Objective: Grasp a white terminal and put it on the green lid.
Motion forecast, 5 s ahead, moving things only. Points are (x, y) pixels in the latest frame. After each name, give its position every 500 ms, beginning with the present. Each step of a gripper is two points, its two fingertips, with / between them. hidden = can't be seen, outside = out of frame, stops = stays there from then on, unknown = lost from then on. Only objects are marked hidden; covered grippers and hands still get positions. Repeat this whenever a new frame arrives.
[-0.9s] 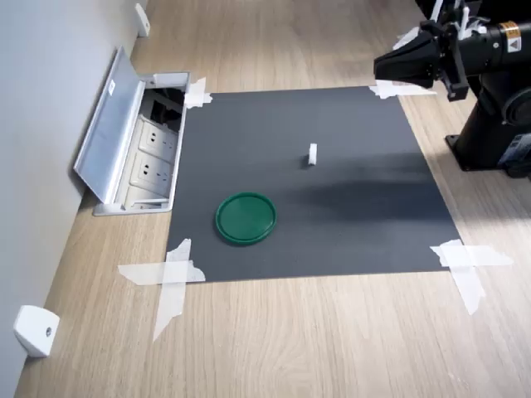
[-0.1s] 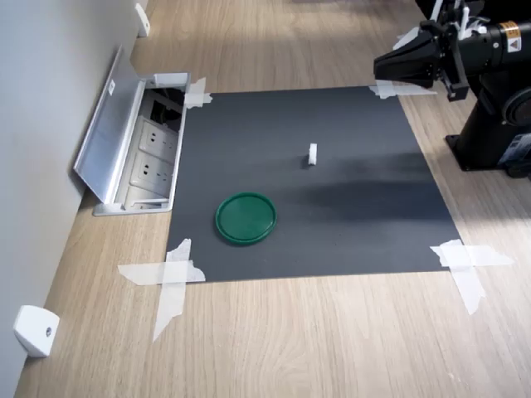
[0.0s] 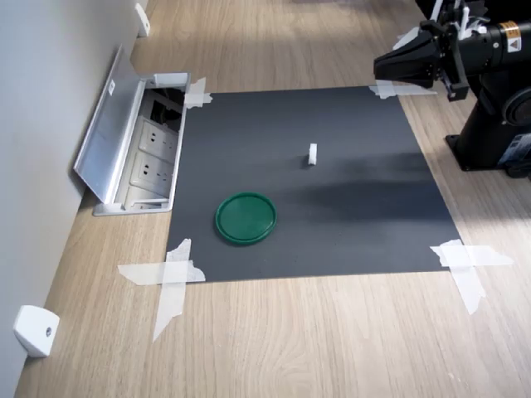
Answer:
gripper: (378, 72)/(378, 72) (388, 76)/(388, 76) (397, 46)/(397, 46) (406, 67)/(406, 67) (376, 68)/(376, 68) (350, 97)/(350, 97) (334, 112)/(323, 94) (328, 131)/(313, 106) (323, 159)/(307, 133) (322, 163)/(308, 141) (318, 161)/(309, 146)

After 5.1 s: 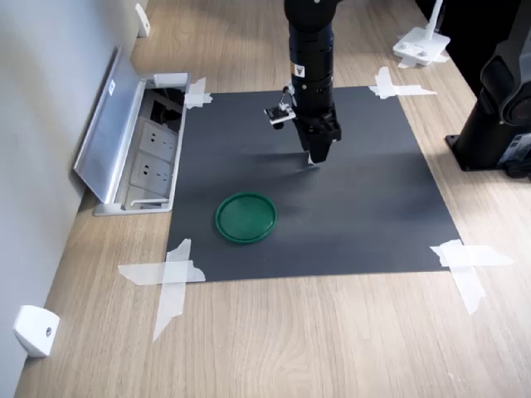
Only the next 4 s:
white terminal block: (313, 154) (300, 150) (255, 189) (242, 203) stops
gripper: (318, 160)/(310, 147) (303, 154)/(295, 143) (261, 195)/(250, 183) (251, 208)/(237, 191) (234, 174)/(219, 155) (228, 40)/(228, 40) (301, 49)/(301, 49) (351, 80)/(351, 80) (364, 55)/(364, 55)

